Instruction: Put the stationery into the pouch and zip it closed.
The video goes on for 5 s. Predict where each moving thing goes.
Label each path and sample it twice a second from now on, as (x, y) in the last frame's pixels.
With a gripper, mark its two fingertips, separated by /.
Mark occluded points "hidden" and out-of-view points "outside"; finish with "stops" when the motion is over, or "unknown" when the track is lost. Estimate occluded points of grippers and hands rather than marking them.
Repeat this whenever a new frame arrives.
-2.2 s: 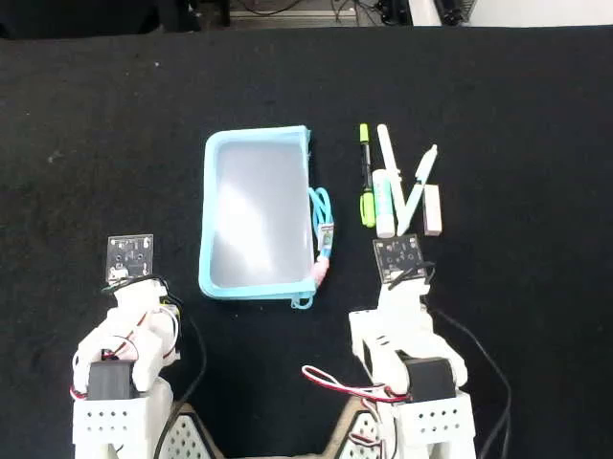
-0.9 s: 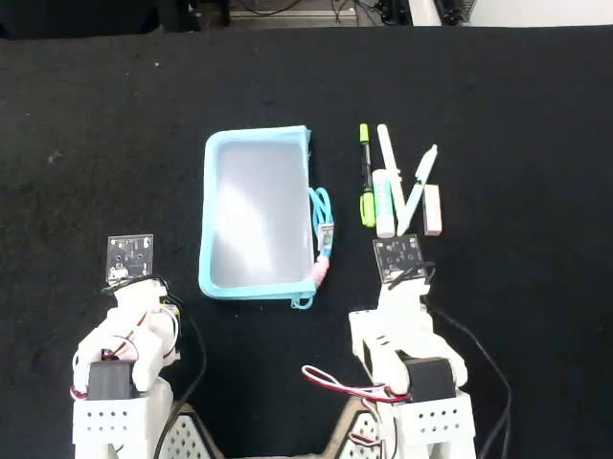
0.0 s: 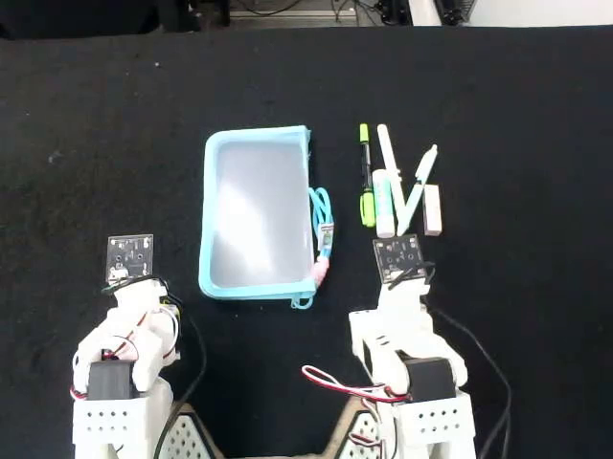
left gripper: (145, 290)/(152, 291) (145, 290)/(152, 291) (145, 290)/(152, 291) (145, 290)/(152, 291) (145, 290)/(152, 291) (145, 290)/(152, 291) (142, 254)/(150, 254) (129, 222)/(137, 221) (102, 211)/(110, 210) (106, 219)/(114, 218) (106, 219)/(114, 218)
right gripper: (377, 294)/(386, 292) (377, 294)/(386, 292) (377, 294)/(386, 292) (377, 294)/(386, 292) (377, 294)/(386, 292) (377, 294)/(386, 292) (377, 294)/(386, 292) (377, 294)/(386, 292) (377, 294)/(386, 292) (359, 238)/(369, 236) (412, 219)/(424, 217)

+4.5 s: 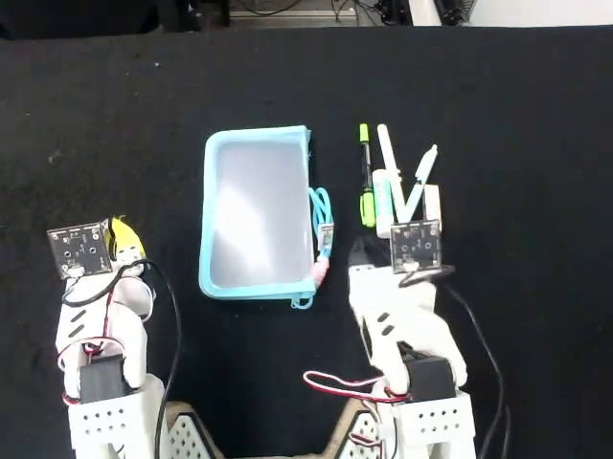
right gripper: (359, 238)/(369, 236) (412, 219)/(424, 217) (465, 199)/(479, 199) (460, 184)/(477, 182) (374, 186)/(397, 180) (327, 228)/(353, 221) (319, 229)/(341, 222) (338, 231)/(350, 228) (362, 263)/(370, 260) (369, 288)/(375, 282) (369, 293)/(373, 286)

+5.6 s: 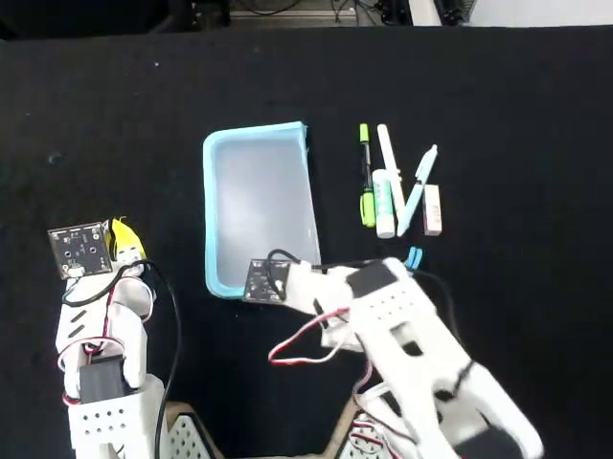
translucent blue zipper pouch: (262, 210) (265, 213) (270, 217) (276, 221) (277, 221) (275, 215) (250, 180) (234, 169) (224, 170) (217, 173) (222, 175)
left gripper: (106, 220)/(114, 219) (106, 220)/(114, 219) (106, 220)/(114, 219) (106, 220)/(114, 219) (106, 220)/(114, 219) (106, 219)/(114, 218) (105, 217)/(113, 216) (151, 216)/(159, 216) (160, 220)/(167, 220) (159, 223)/(167, 223) (155, 224)/(162, 224)
right gripper: (369, 300)/(371, 292) (359, 302)/(362, 293) (356, 305)/(360, 297) (360, 312)/(365, 304) (362, 313)/(367, 305) (348, 278)/(354, 270) (305, 221)/(309, 213) (275, 222)/(279, 214) (249, 231)/(254, 224) (241, 250)/(246, 242) (234, 272)/(239, 264)

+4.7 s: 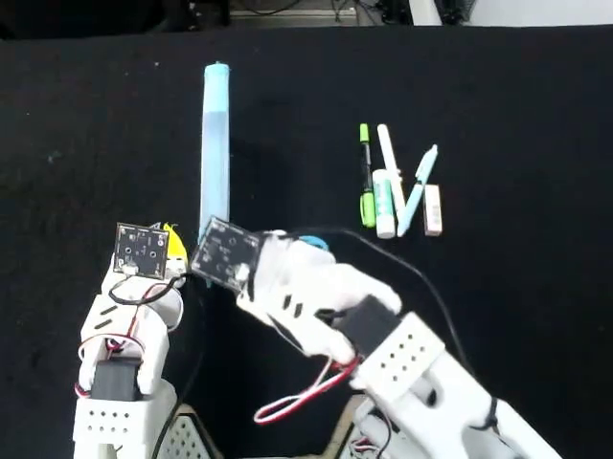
translucent blue zipper pouch: (215, 174) (223, 175) (219, 175) (254, 176) (293, 173) (308, 185) (329, 229) (300, 197) (270, 202) (241, 225) (233, 245)
left gripper: (159, 224)/(167, 224) (148, 225)/(156, 225) (129, 230)/(137, 230) (129, 235)/(137, 235) (129, 235)/(137, 235) (129, 235)/(137, 235) (129, 235)/(137, 235) (129, 235)/(137, 235) (129, 235)/(137, 235) (94, 227)/(102, 227) (49, 215)/(57, 214)
right gripper: (239, 258)/(244, 250) (230, 279)/(236, 271) (225, 292)/(231, 284) (240, 289)/(245, 281) (278, 237)/(285, 230) (298, 212)/(306, 204) (304, 163)/(314, 153) (289, 143)/(300, 134) (245, 159)/(255, 150) (220, 201)/(229, 191) (226, 240)/(234, 230)

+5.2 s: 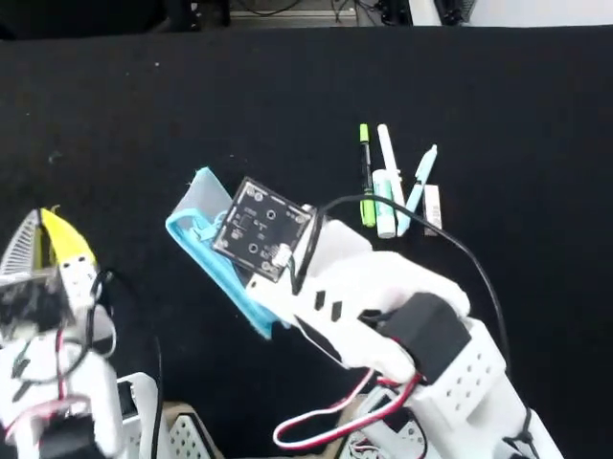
translucent blue zipper pouch: (235, 249) (238, 250) (238, 250) (238, 250) (238, 250) (238, 250) (228, 244) (218, 238) (225, 242) (248, 265) (245, 265)
left gripper: (35, 210)/(43, 209) (6, 205)/(15, 203) (46, 207)/(67, 207) (96, 208)/(131, 212) (138, 208)/(179, 224) (170, 206)/(204, 226) (159, 201)/(181, 213) (147, 197)/(157, 200) (105, 198)/(133, 202) (82, 205)/(142, 210) (107, 254)/(167, 270)
right gripper: (234, 251)/(241, 240) (241, 259)/(249, 249) (241, 259)/(249, 249) (241, 259)/(249, 249) (241, 259)/(249, 249) (241, 259)/(249, 249) (251, 262)/(260, 248) (261, 265)/(271, 248) (297, 229)/(310, 213) (306, 216)/(320, 201) (305, 216)/(319, 201)

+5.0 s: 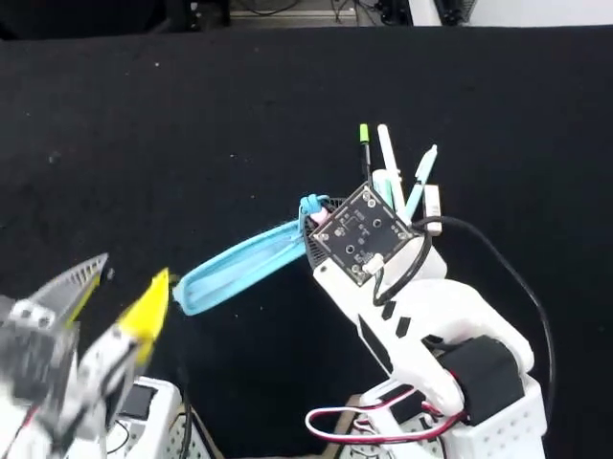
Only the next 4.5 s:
translucent blue zipper pouch: (245, 265) (245, 265) (244, 266) (219, 235) (223, 223) (240, 228) (238, 211) (236, 199) (242, 204) (245, 236)
left gripper: (107, 254)/(167, 270) (147, 259)/(198, 277) (161, 258)/(209, 273) (149, 235)/(170, 245) (162, 225)/(175, 229) (171, 218)/(203, 229) (174, 200)/(197, 212) (177, 193)/(190, 203) (180, 203)/(195, 212) (173, 218)/(204, 233)
right gripper: (305, 216)/(319, 201) (305, 216)/(319, 201) (302, 219)/(317, 203) (294, 198)/(310, 181) (291, 192)/(308, 176) (312, 199)/(324, 187) (318, 200)/(330, 188) (328, 210)/(347, 189) (343, 225)/(376, 190) (344, 210)/(390, 173)

